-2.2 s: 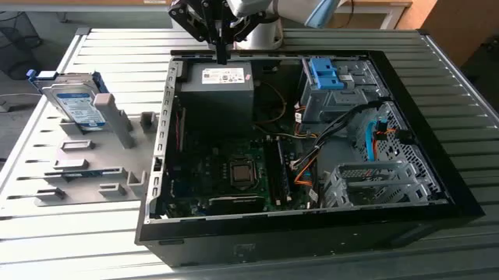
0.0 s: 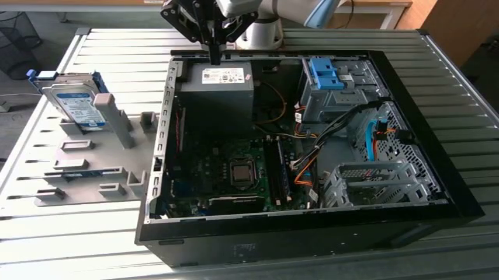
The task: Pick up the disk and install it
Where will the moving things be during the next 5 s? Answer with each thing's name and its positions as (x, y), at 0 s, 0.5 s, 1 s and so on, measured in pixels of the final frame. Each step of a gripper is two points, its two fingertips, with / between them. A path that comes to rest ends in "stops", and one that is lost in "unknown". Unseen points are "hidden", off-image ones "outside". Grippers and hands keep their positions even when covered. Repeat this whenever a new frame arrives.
gripper: (220, 62)/(220, 62) (218, 63)/(218, 63) (218, 63)/(217, 63) (217, 63)/(217, 63) (216, 63)/(216, 63) (215, 64)/(215, 64) (214, 64)/(214, 64) (213, 64)/(213, 64) (210, 64)/(210, 64) (207, 64)/(206, 64) (204, 64)/(204, 64)

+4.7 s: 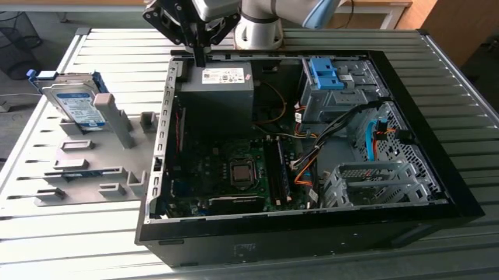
gripper: (206, 64)/(205, 64) (203, 65)/(203, 65) (201, 65)/(201, 65) (199, 65)/(199, 65) (197, 65)/(197, 65) (195, 65)/(195, 65) (195, 65)/(195, 65) (194, 65)/(194, 65) stops

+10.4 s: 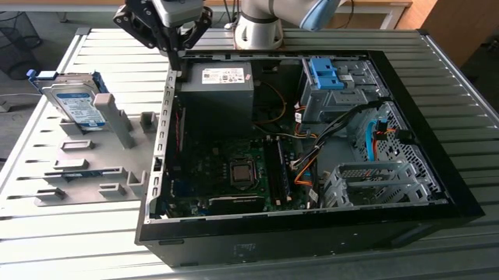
gripper: (182, 68)/(182, 68) (181, 68)/(181, 68) (179, 68)/(179, 68) (174, 68)/(174, 68) (170, 65)/(169, 65) (169, 65)/(169, 65) (169, 65)/(169, 65) (168, 65)/(167, 65) (163, 65)/(163, 65) stops

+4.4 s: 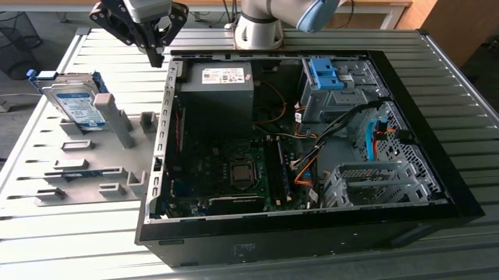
gripper: (162, 65)/(162, 65) (162, 65)/(162, 65) (160, 65)/(160, 65) (158, 65)/(157, 65) (155, 64)/(154, 64) (152, 64)/(152, 64) (152, 64)/(151, 64) (151, 65)/(151, 65) (149, 65)/(149, 65) (147, 65)/(147, 65) (145, 65)/(145, 65)

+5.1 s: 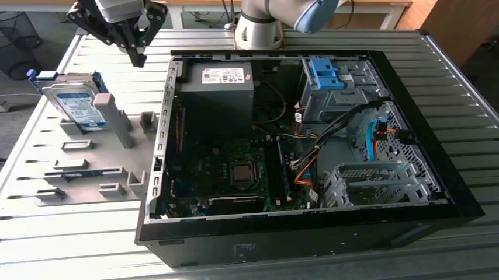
gripper: (145, 65)/(144, 65) (142, 65)/(142, 65) (140, 65)/(140, 65) (137, 65)/(137, 65) (135, 65)/(135, 65) (134, 65)/(134, 65) (134, 65)/(134, 65) (132, 65)/(131, 65) (129, 65)/(128, 65) (125, 65)/(124, 65) (121, 65)/(121, 65)

